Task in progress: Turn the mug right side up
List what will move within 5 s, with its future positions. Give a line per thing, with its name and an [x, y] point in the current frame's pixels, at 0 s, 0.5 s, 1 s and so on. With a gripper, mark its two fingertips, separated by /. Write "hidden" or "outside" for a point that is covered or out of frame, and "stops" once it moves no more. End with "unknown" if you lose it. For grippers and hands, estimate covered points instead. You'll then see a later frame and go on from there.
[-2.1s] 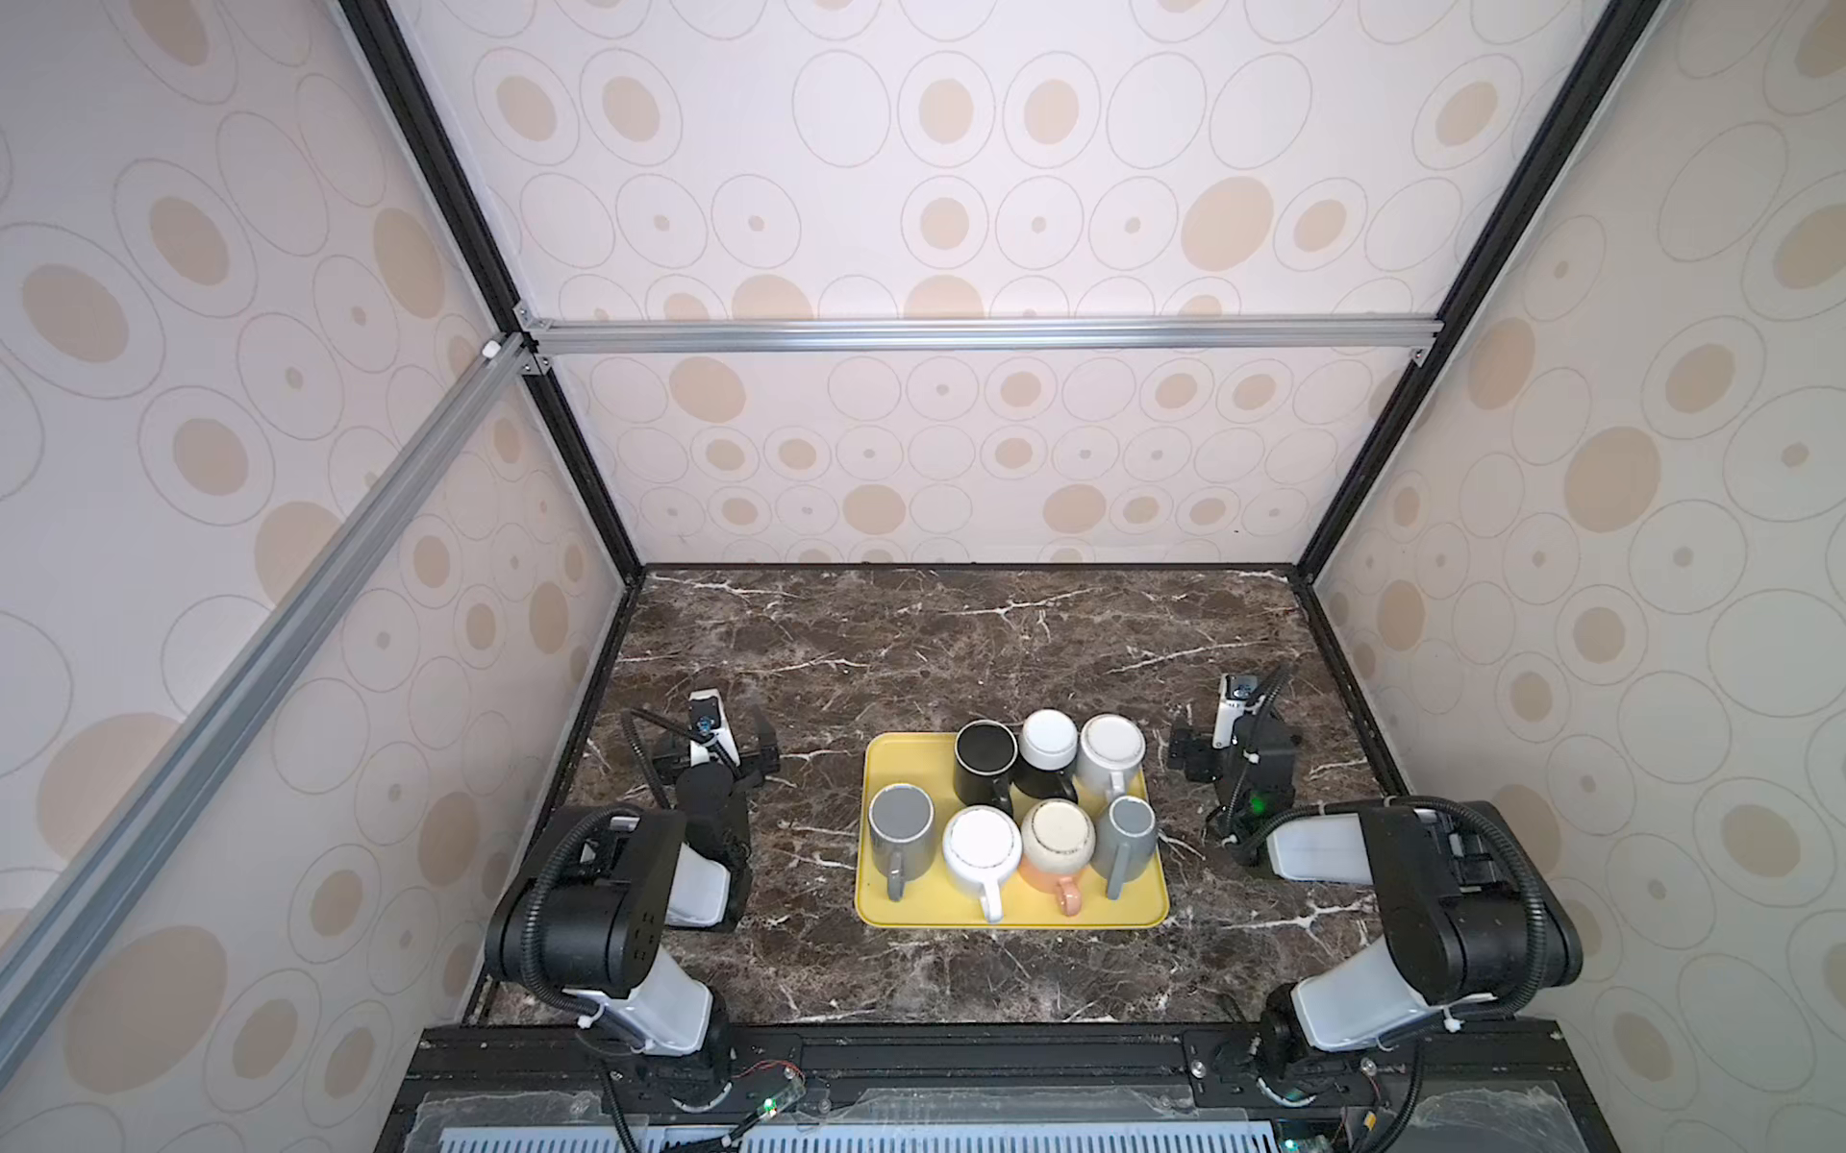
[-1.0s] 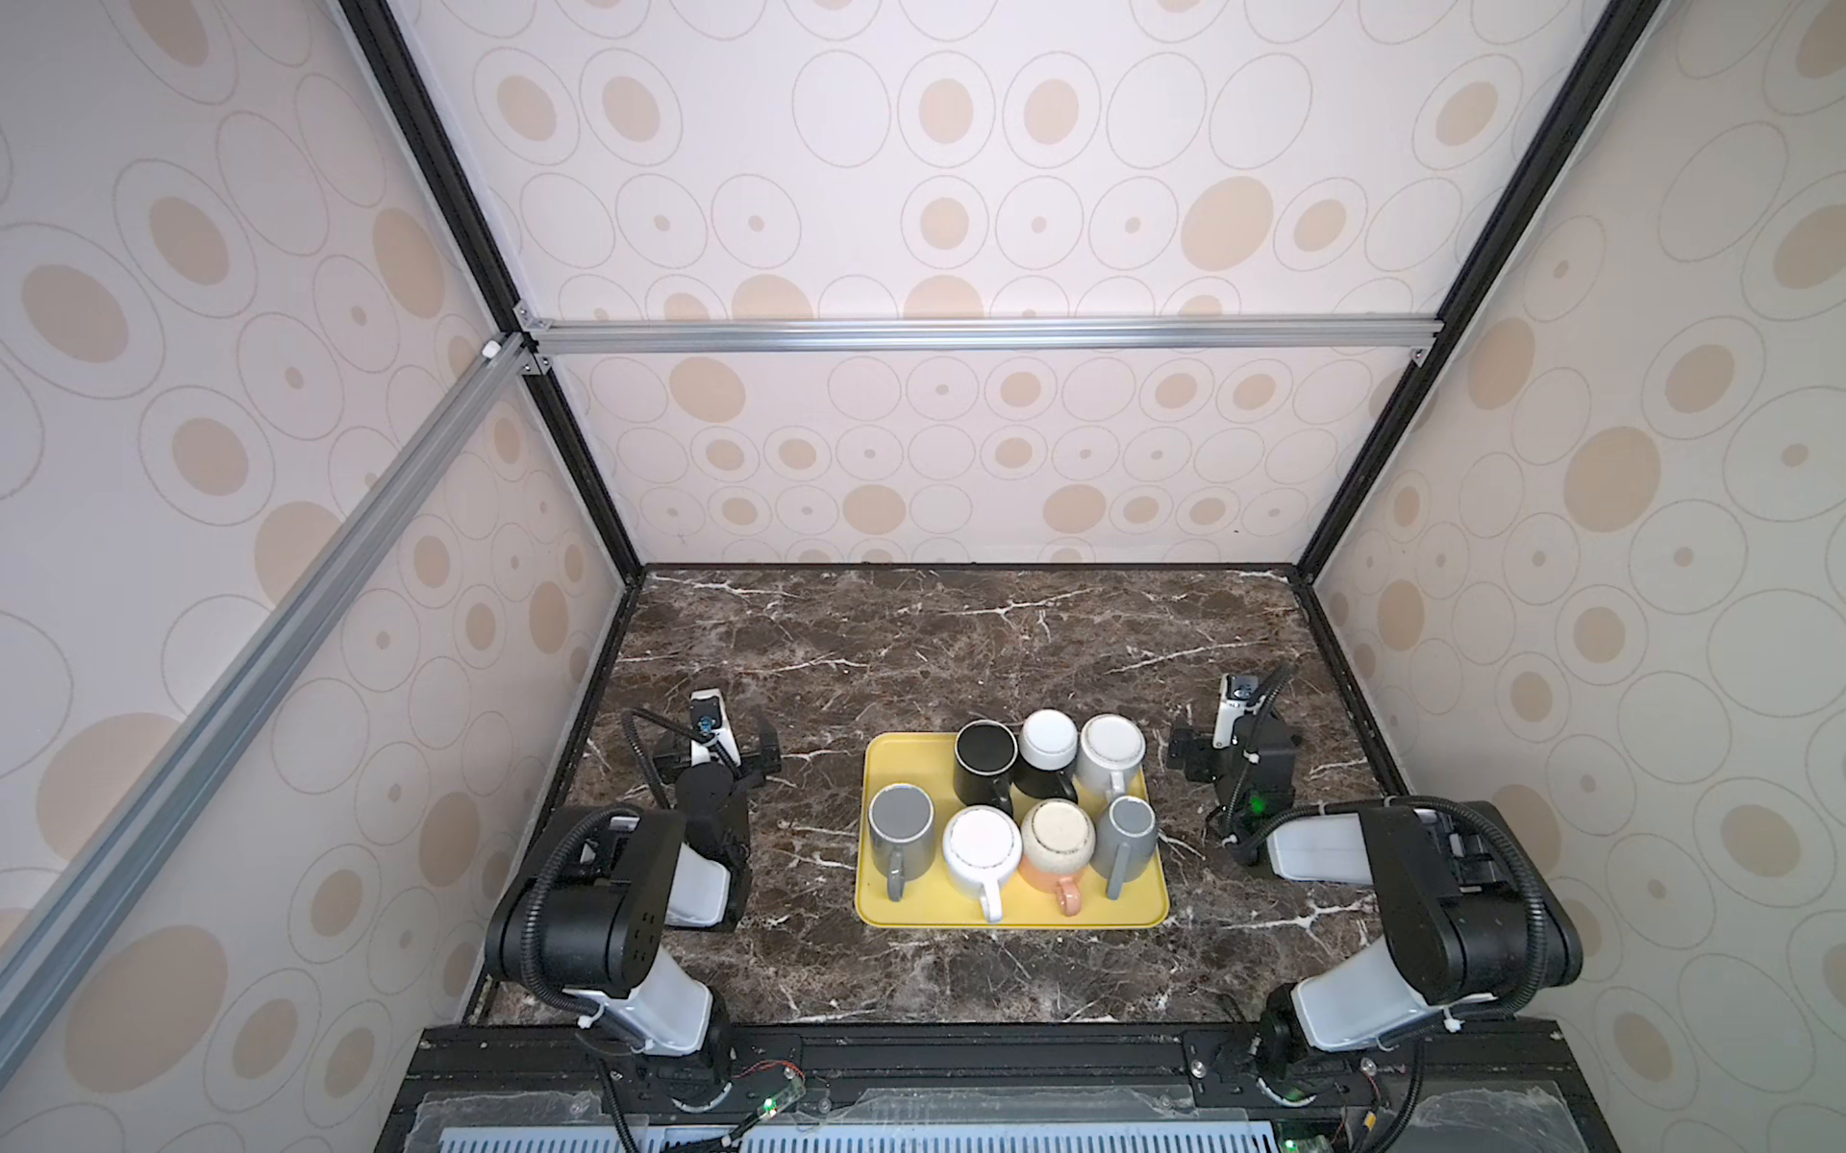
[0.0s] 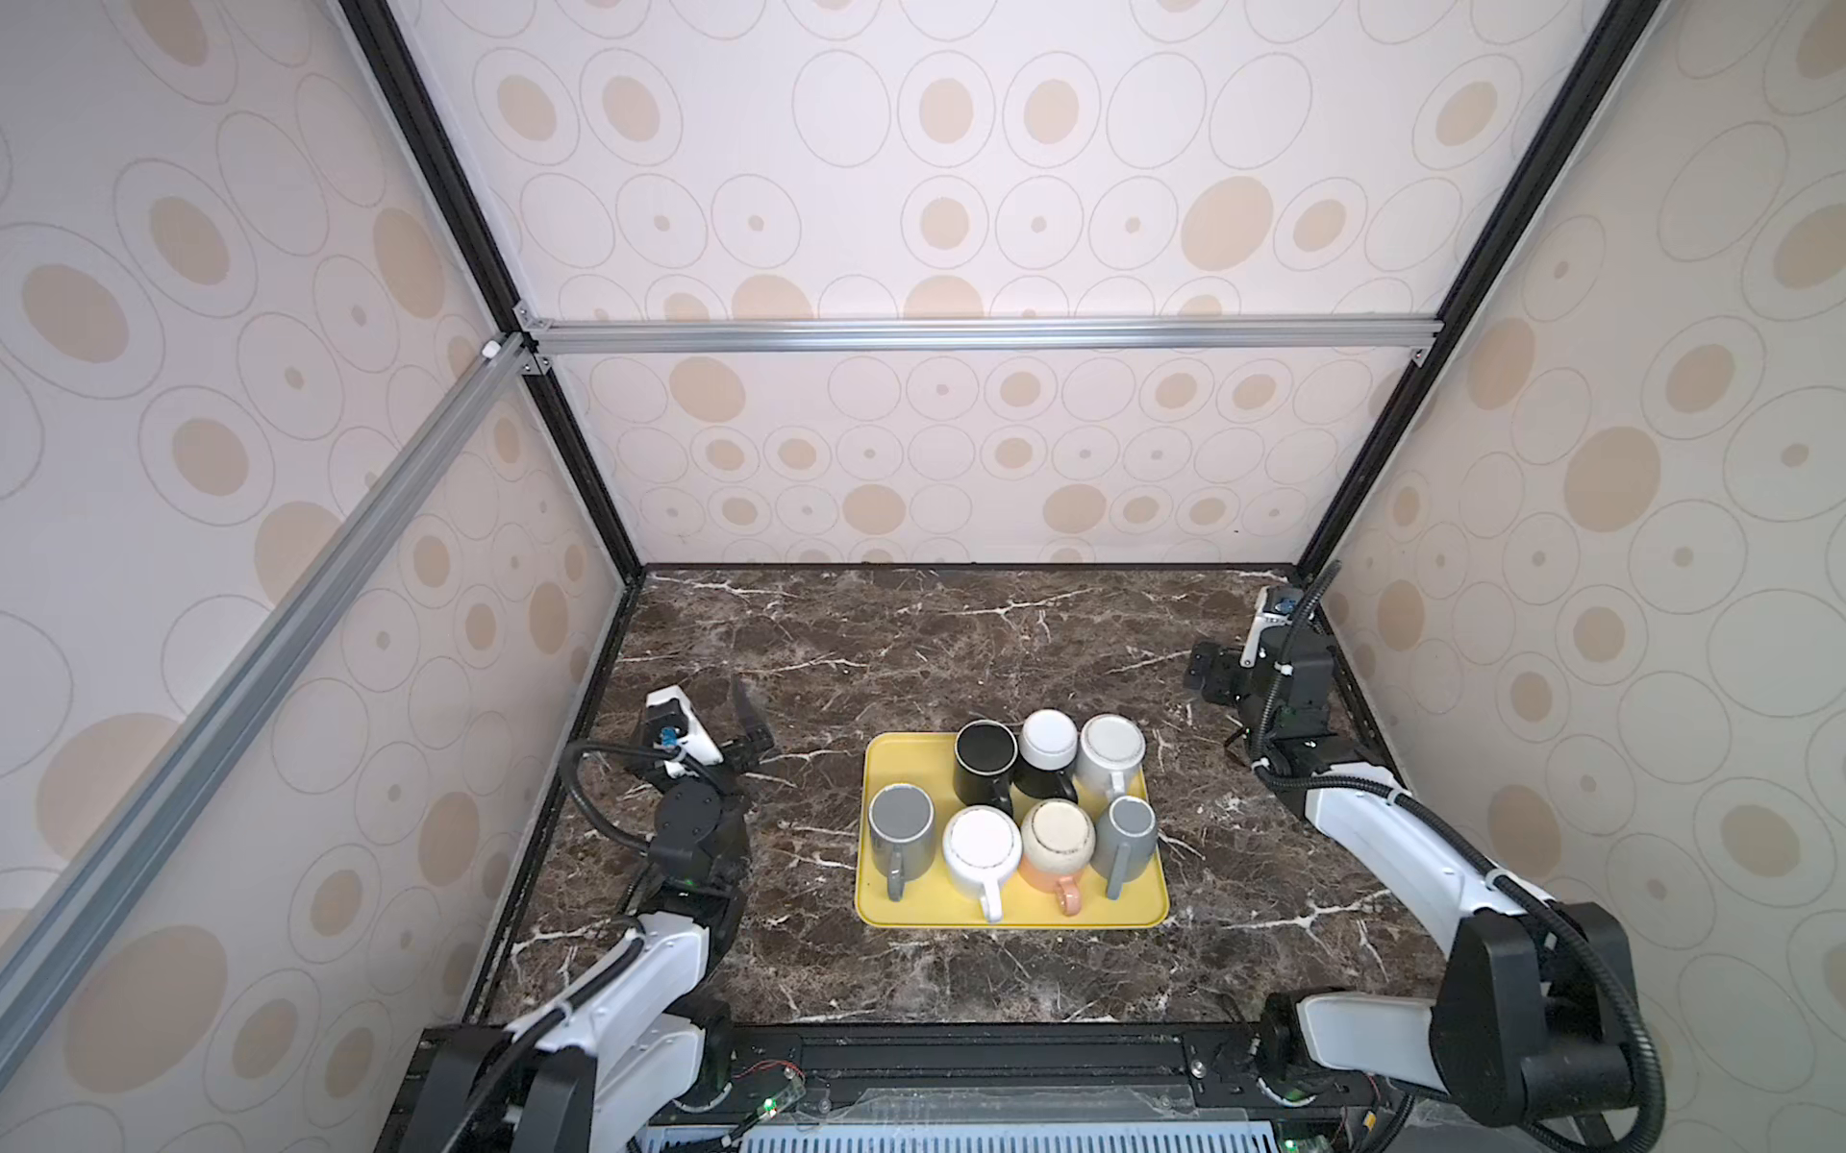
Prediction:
left gripper: [675, 700]/[741, 683] [729, 737]/[790, 722] [808, 790]/[868, 781] [860, 840]/[918, 842] [874, 871]/[929, 879] [877, 877]/[927, 887] [881, 884]/[924, 895] [884, 887]/[919, 898] [890, 884]/[912, 890] [894, 880]/[909, 883] [894, 865]/[909, 868]
right gripper: [1197, 649]/[1252, 654] [1143, 677]/[1192, 679] [1096, 709]/[1139, 709] [1085, 707]/[1124, 710] [1070, 718]/[1108, 721] [1065, 723]/[1101, 727] [1059, 729]/[1094, 734] stops

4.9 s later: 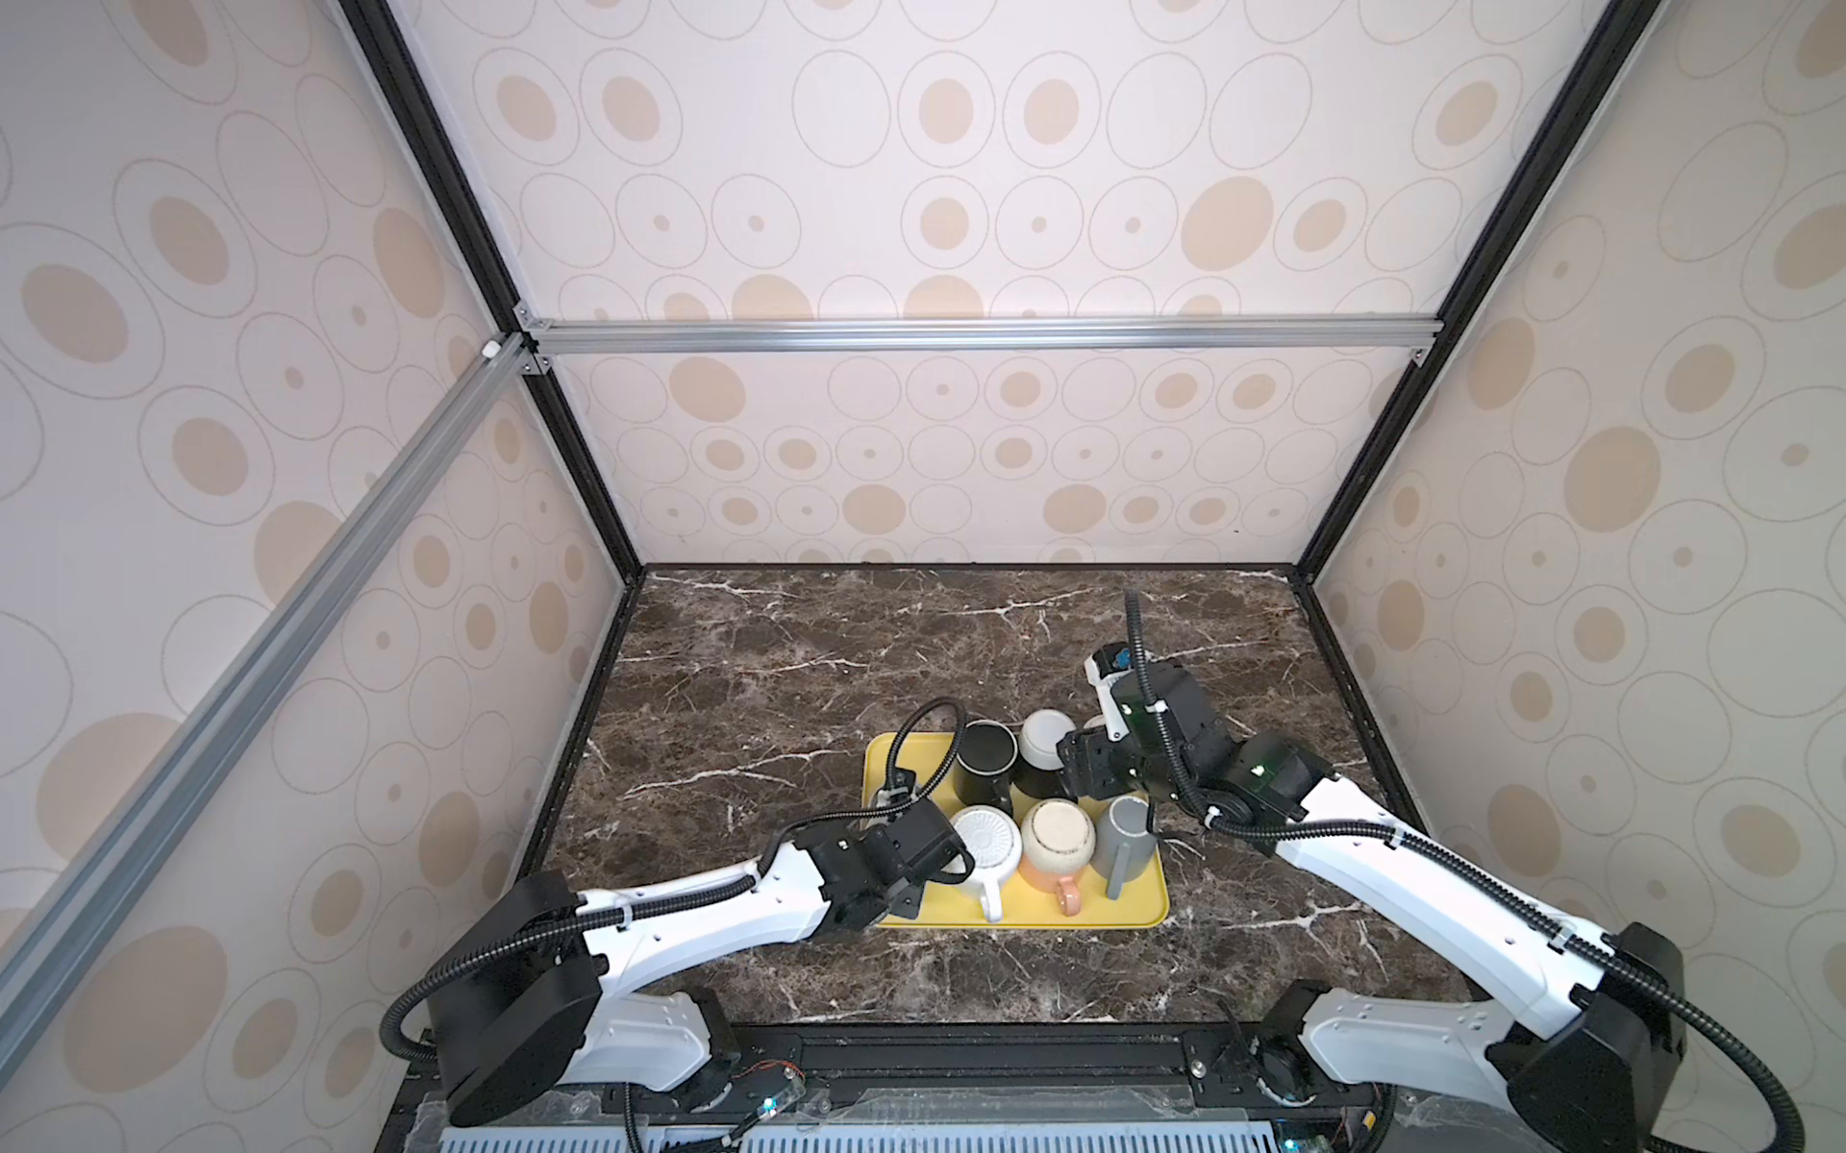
large grey mug: [903, 827] [897, 770] [886, 651] [920, 640] [926, 620] [912, 623] [903, 620] [911, 622] [909, 625] [1027, 607] [1154, 588]
left gripper: [894, 876]/[909, 879] [894, 819]/[909, 822] [880, 706]/[891, 712] [926, 683]/[934, 695] [932, 669]/[937, 683] [926, 669]/[932, 683] [920, 669]/[926, 683] [926, 669]/[931, 683] [915, 669]/[932, 686] [896, 684]/[923, 686] [877, 700]/[914, 686]
right gripper: [1058, 741]/[1093, 747] [1041, 741]/[1073, 752] [1001, 721]/[1024, 749] [989, 683]/[1007, 712] [992, 669]/[1010, 695] [966, 669]/[978, 692] [949, 666]/[960, 686] [943, 669]/[950, 681] [943, 671]/[946, 680] [1048, 649]/[1055, 657] [1159, 626]/[1171, 631]

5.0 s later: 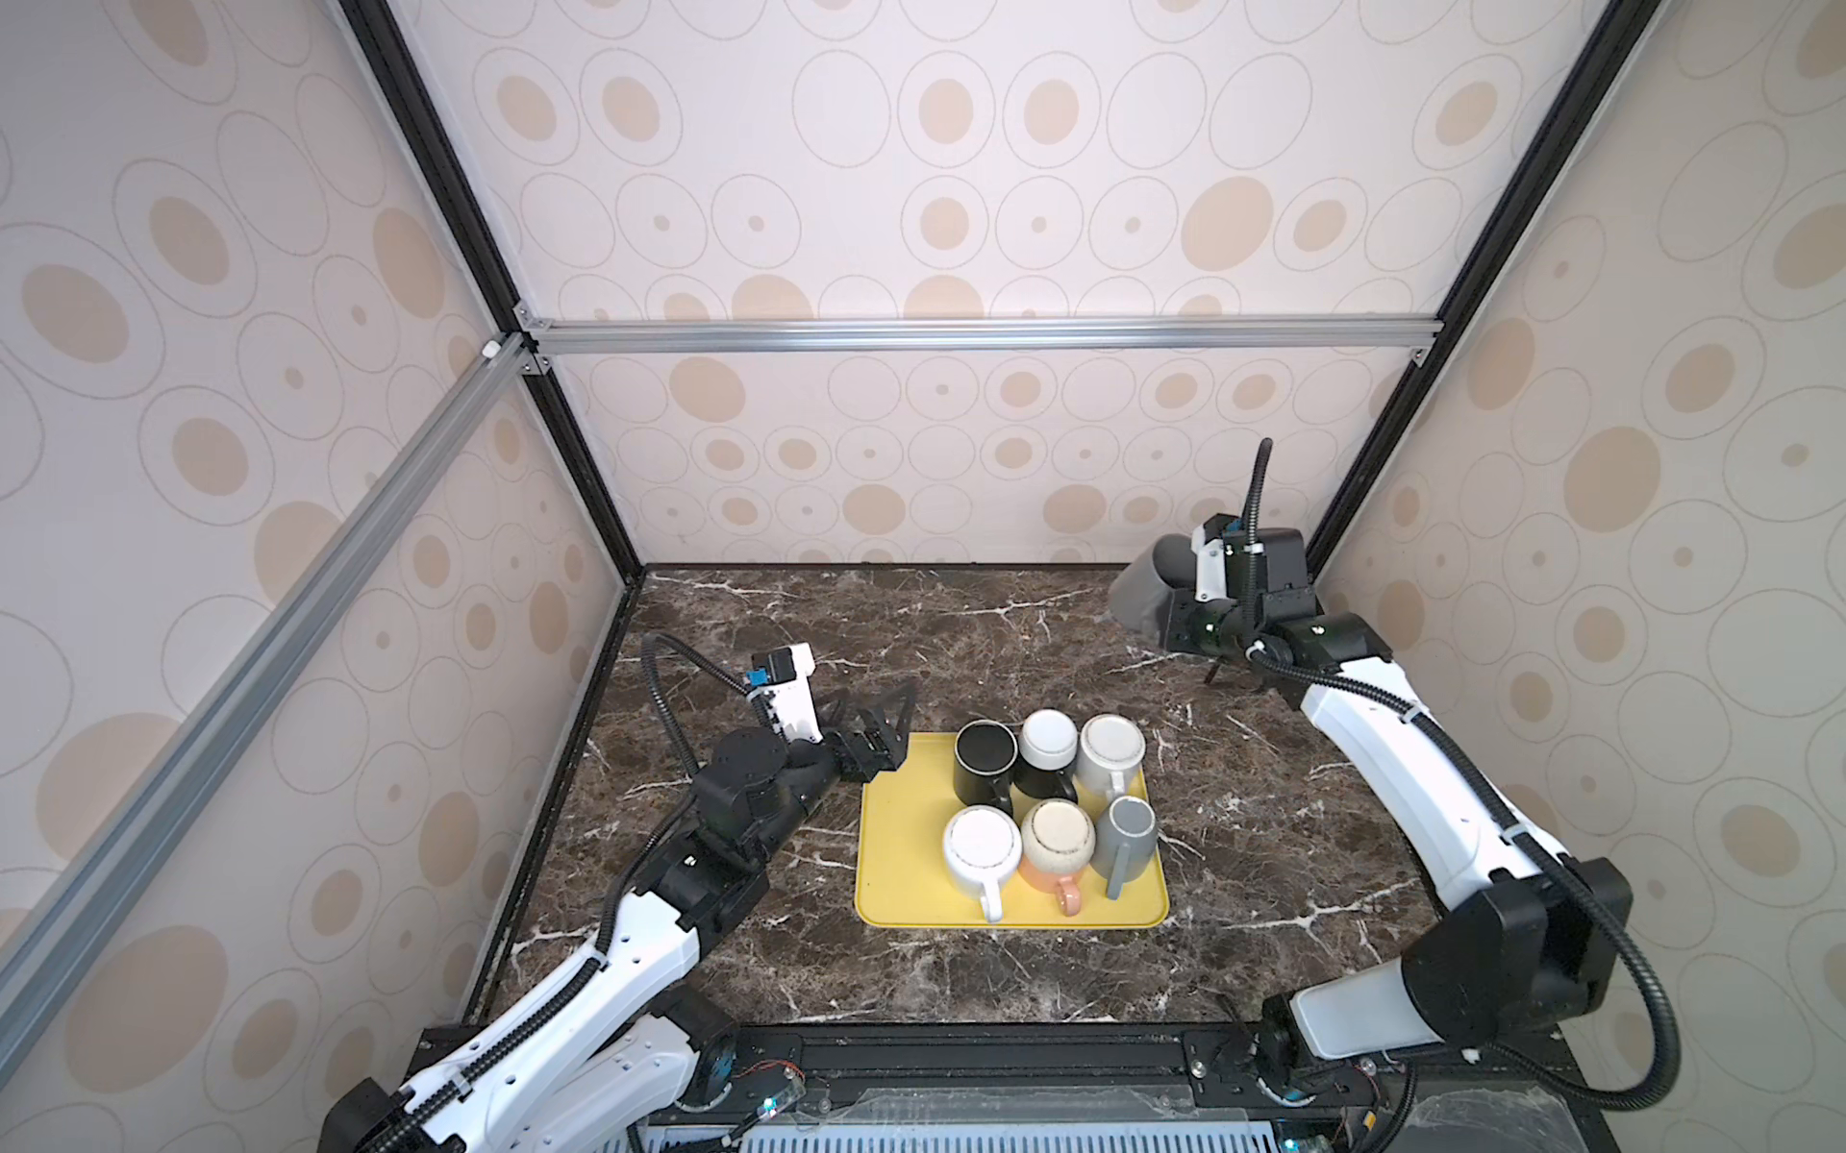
large grey mug: [1154, 588] [1207, 614] [1215, 630] [1211, 645] stops
left gripper: [877, 700]/[914, 686] [879, 720]/[919, 708] [885, 724]/[926, 715] [891, 724]/[929, 716] [898, 727]/[935, 718] [900, 729]/[937, 721] [897, 731]/[934, 722] [883, 739]/[919, 730] [892, 777]/[935, 774] [921, 827]/[967, 830] [955, 873]/[1003, 881]
right gripper: [1159, 626]/[1171, 631] [1196, 647]/[1207, 650] [1200, 659]/[1212, 662] [1197, 674]/[1209, 676] [1196, 684]/[1210, 687] [1194, 685]/[1217, 689] [1185, 682]/[1222, 688] [1151, 678]/[1191, 684] [1108, 711]/[1147, 717] [1096, 726]/[1134, 732] [1099, 729]/[1136, 735]

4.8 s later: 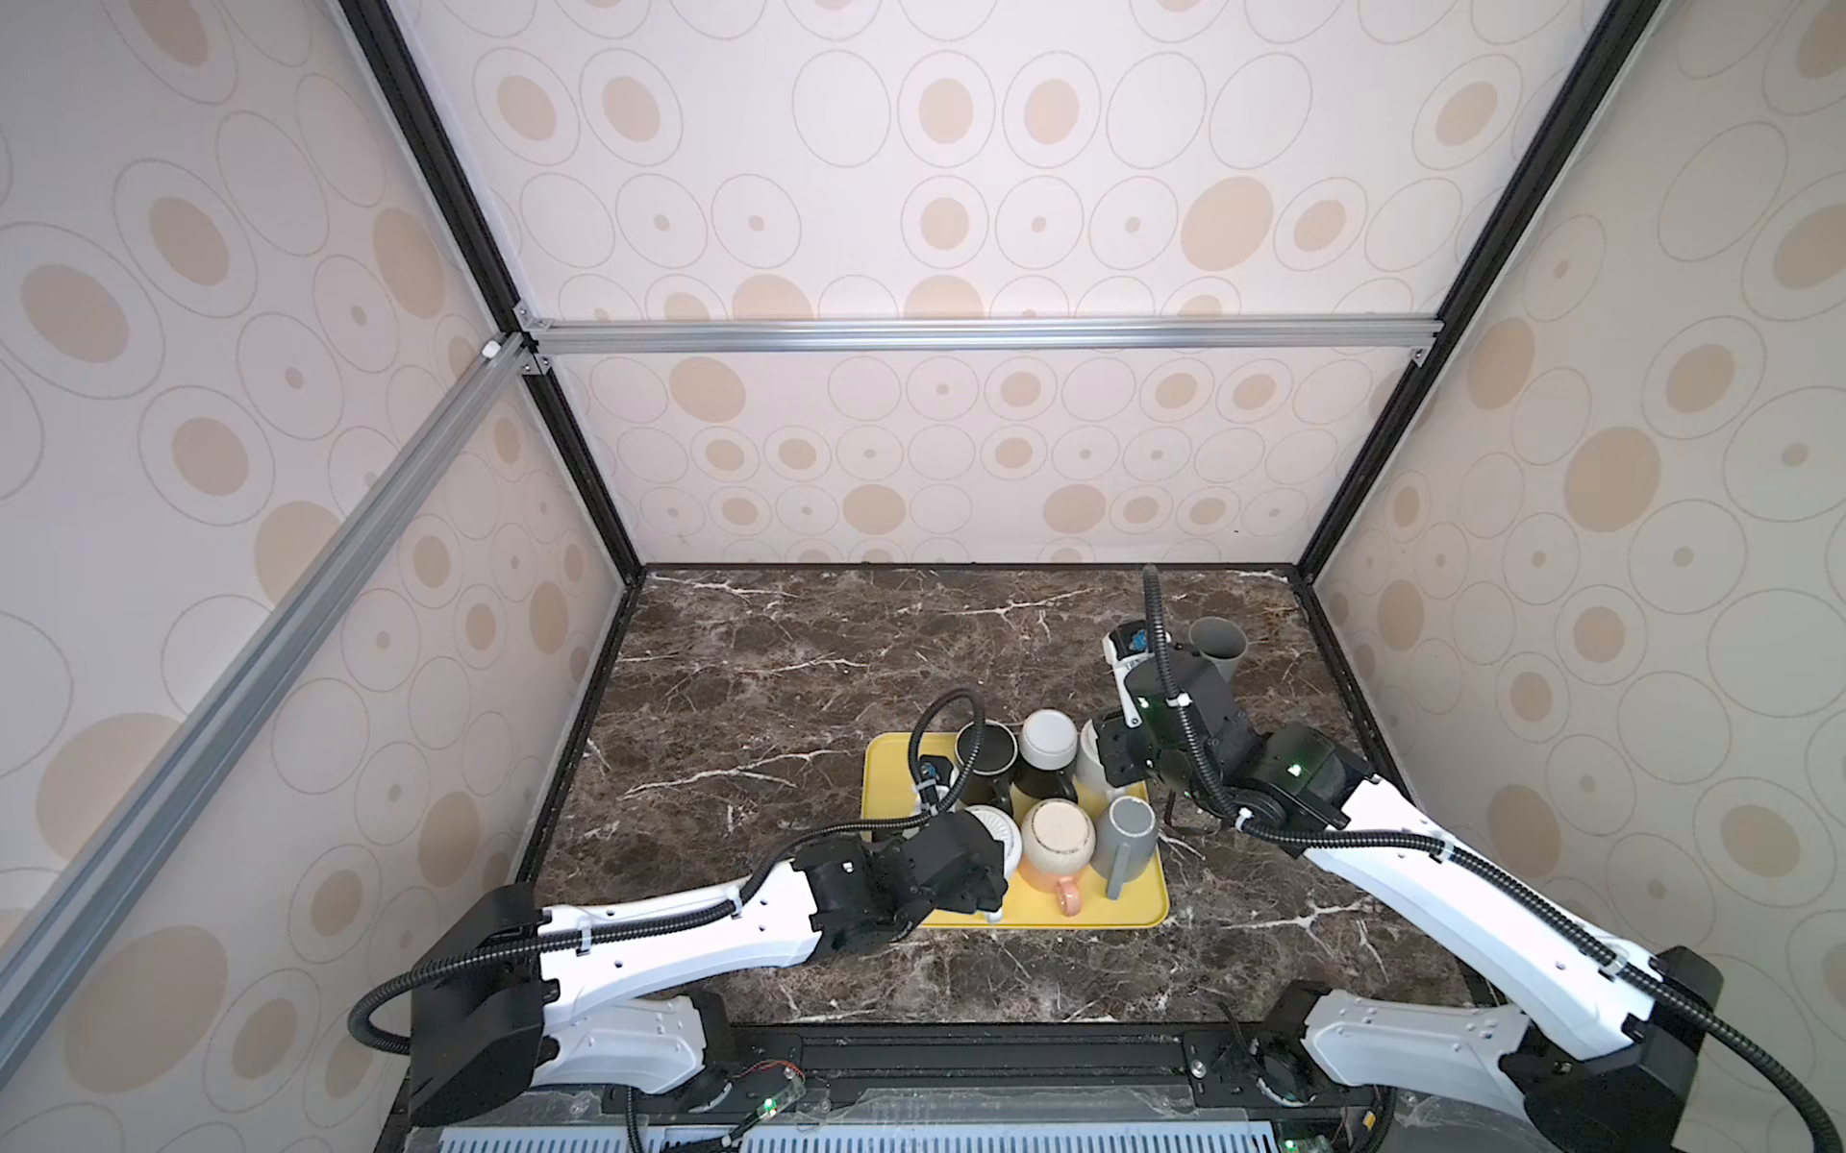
wide white mug: [981, 853] [981, 853] [980, 853] [977, 853] [975, 853] [975, 850] [974, 849] [969, 846] [951, 812] [920, 742] [897, 681]
left gripper: [949, 865]/[998, 873] [964, 885]/[1010, 893] [974, 901]/[1016, 910] [974, 904]/[1011, 914] [982, 899]/[1013, 907] [987, 899]/[1003, 905] [987, 899]/[1001, 905] [985, 898]/[1000, 904] [965, 866]/[980, 871] [926, 799]/[940, 803] [899, 740]/[913, 744]
right gripper: [1096, 726]/[1134, 732] [1104, 733]/[1140, 740] [1108, 738]/[1143, 747] [1102, 739]/[1136, 748] [1103, 745]/[1138, 754] [1108, 749]/[1142, 758] [1106, 749]/[1141, 758] [1102, 749]/[1137, 758] [1088, 746]/[1121, 758] [1063, 740]/[1094, 758] [1039, 728]/[1066, 752]

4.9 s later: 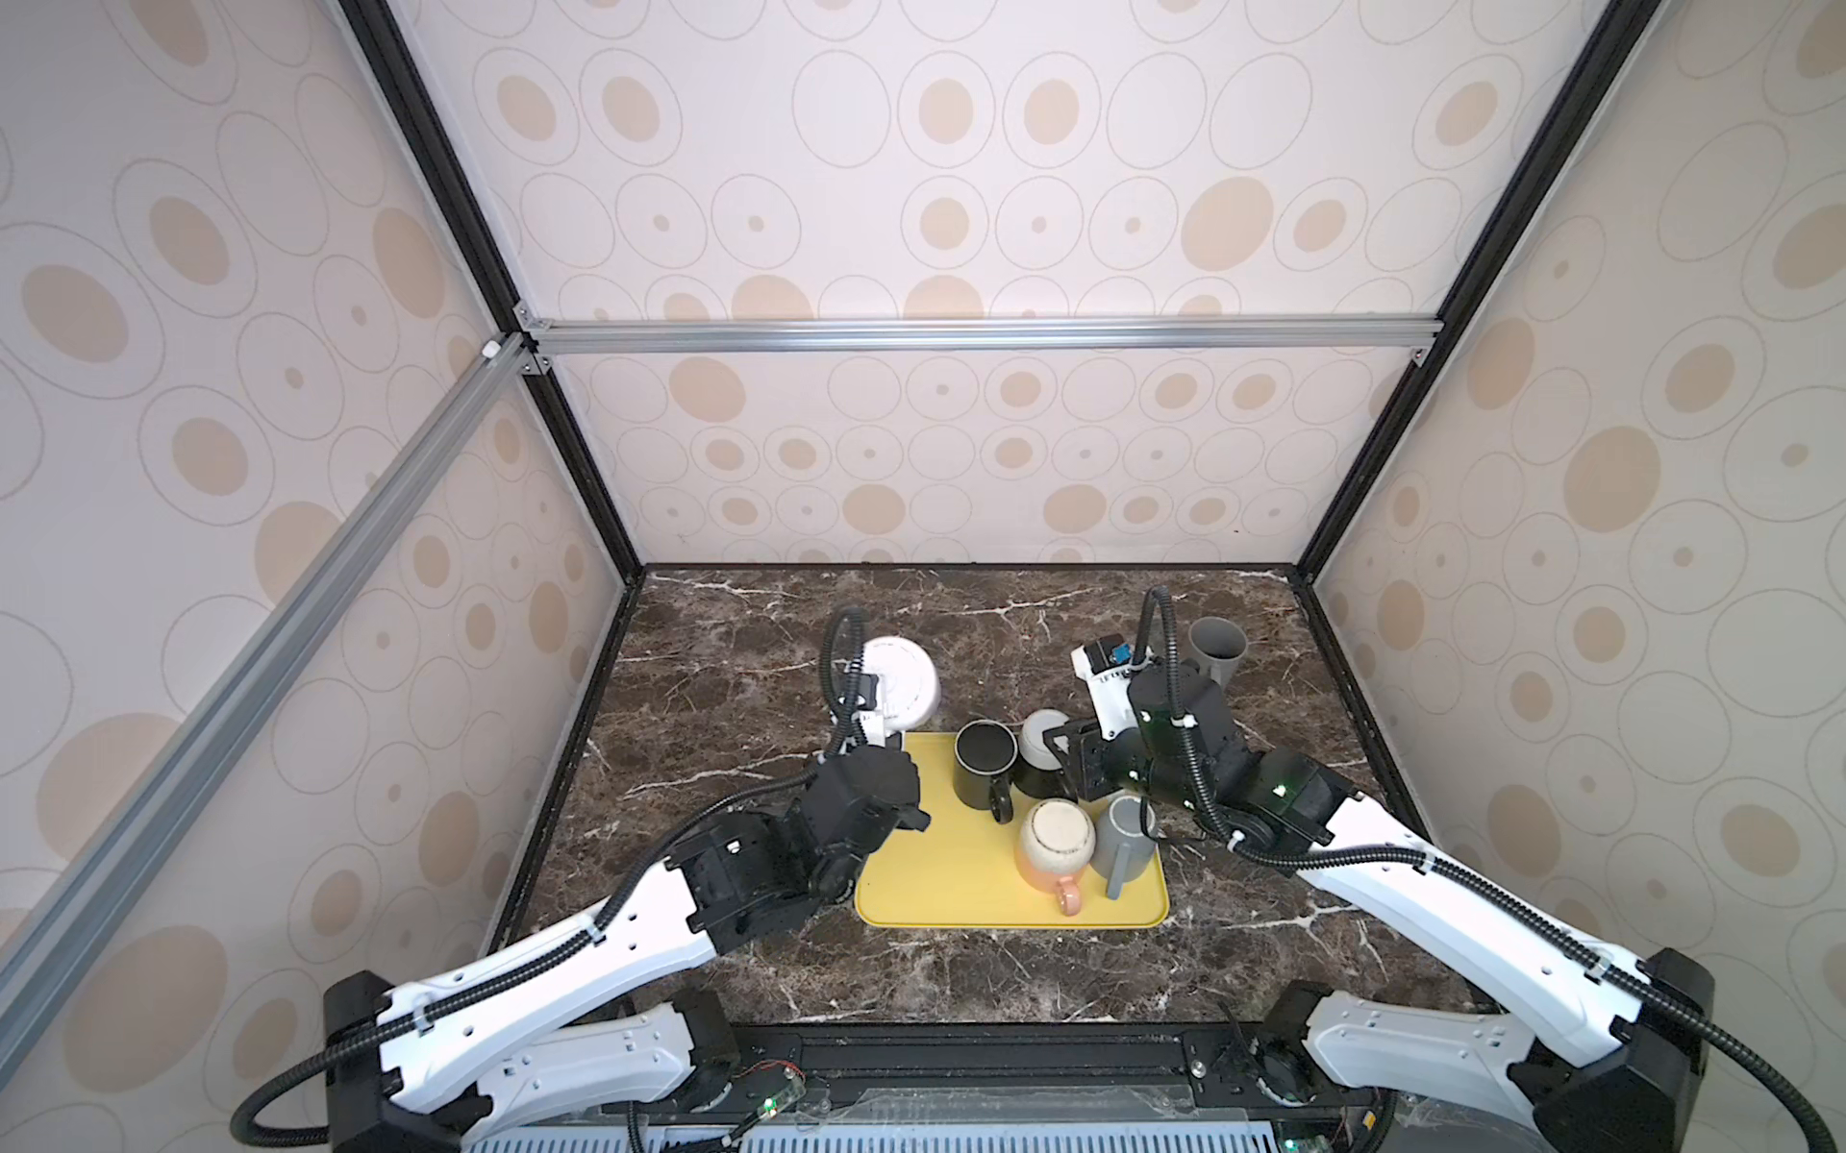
wide white mug: [894, 686] [910, 662] [932, 643] [956, 635] [965, 632] [966, 637] [976, 638] [1026, 622] [1080, 615] [1116, 620] [1145, 626]
left gripper: [894, 747]/[909, 749] [916, 713]/[928, 720] [938, 693]/[948, 704] [959, 689]/[968, 701] [966, 687]/[974, 700] [933, 671]/[951, 675] [902, 676]/[931, 670] [896, 720]/[929, 710] [891, 728]/[923, 716] stops
right gripper: [1044, 735]/[1073, 758] [1017, 700]/[1036, 727] [993, 685]/[1010, 714] [978, 681]/[993, 710] [975, 680]/[982, 702] [969, 686]/[975, 702] [976, 686]/[983, 697] [1032, 665]/[1042, 674] [1082, 656]/[1094, 663] [1110, 658]/[1122, 664] [1134, 660]/[1145, 666]

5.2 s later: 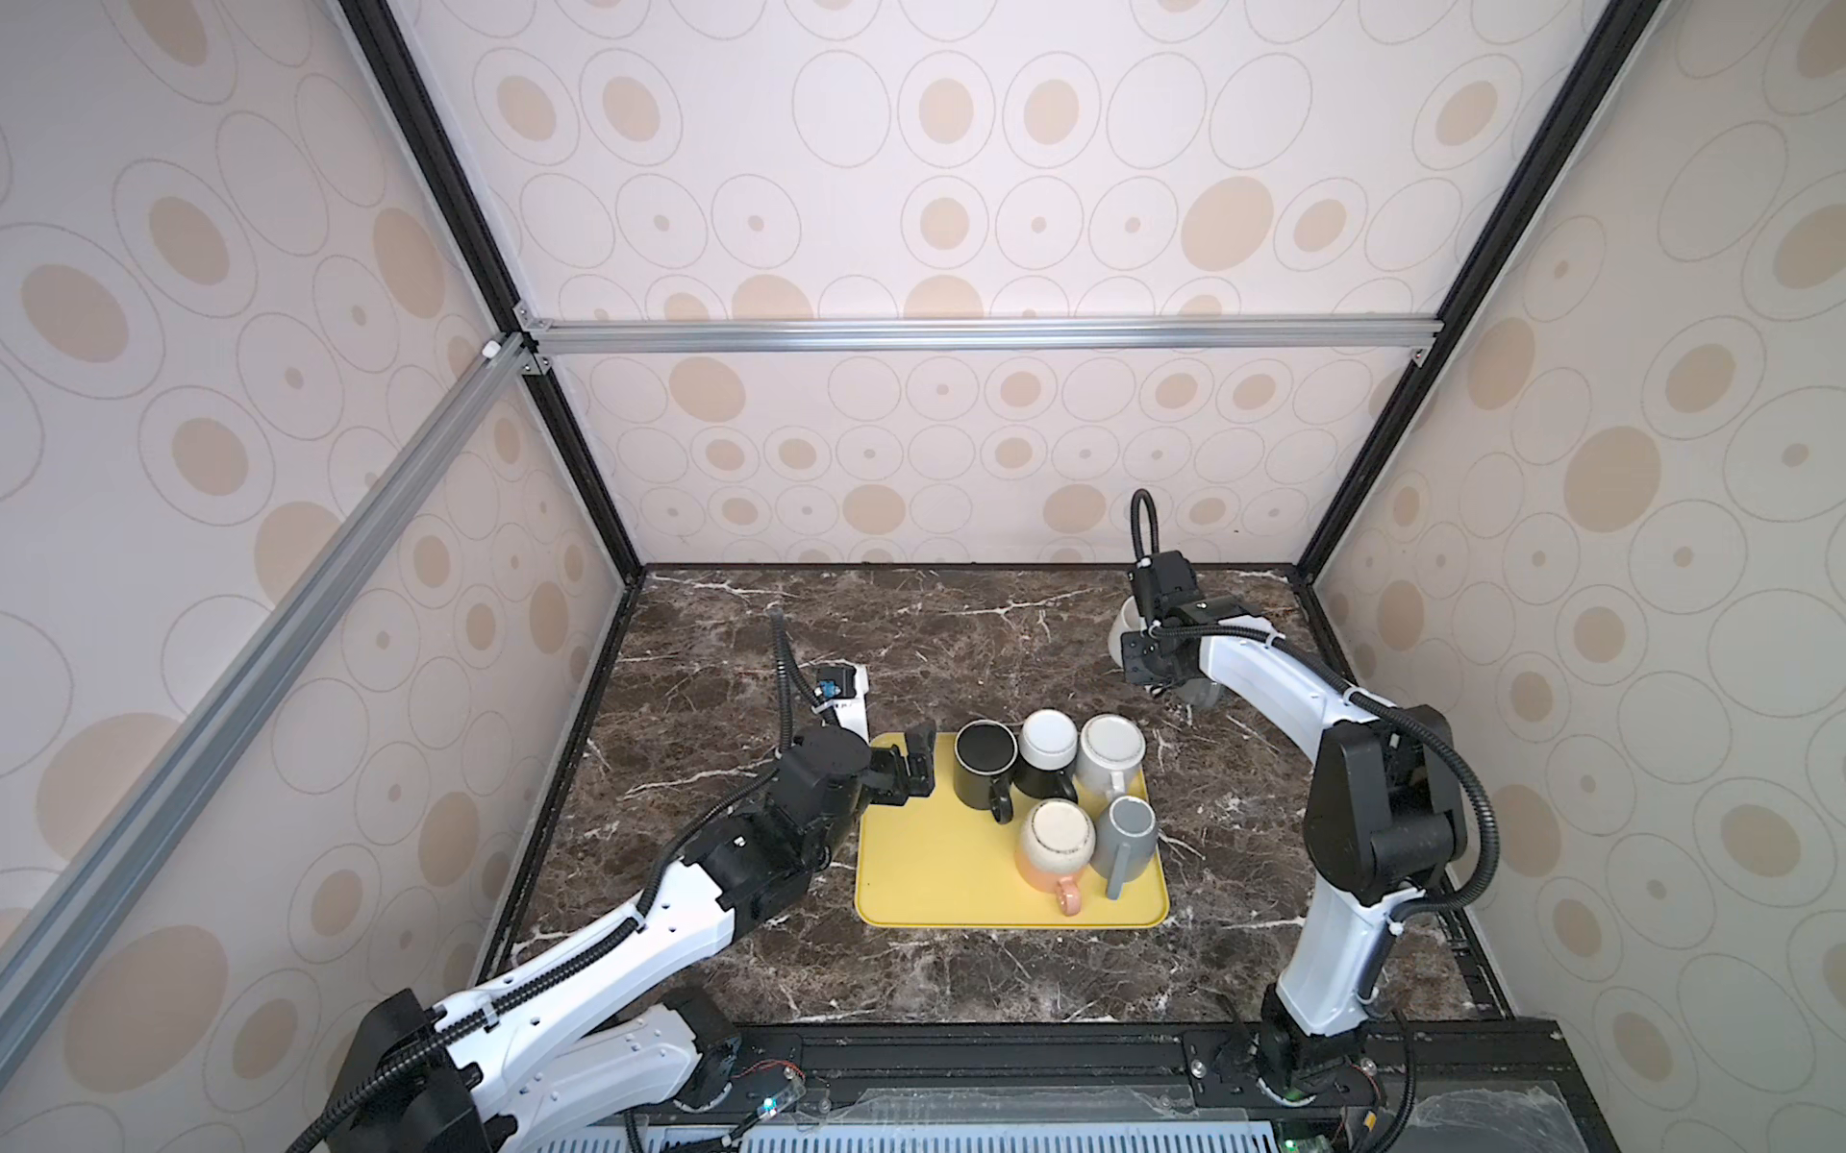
left gripper: [897, 735]/[932, 724] [899, 737]/[933, 725] [900, 738]/[934, 726] [903, 741]/[937, 729] [903, 741]/[937, 729] [903, 743]/[937, 731] [899, 746]/[935, 736] [897, 749]/[934, 740] [908, 789]/[950, 788] [951, 823]/[994, 827] [970, 808]/[1010, 818]
right gripper: [1136, 669]/[1148, 675] [1135, 681]/[1146, 687] [1134, 689]/[1145, 695] [1131, 692]/[1150, 697] [1126, 692]/[1158, 698] [1134, 685]/[1172, 691] [1128, 664]/[1168, 672] [1093, 693]/[1129, 706] [1090, 741]/[1122, 758] [1106, 763]/[1134, 784] [1106, 769]/[1134, 792]

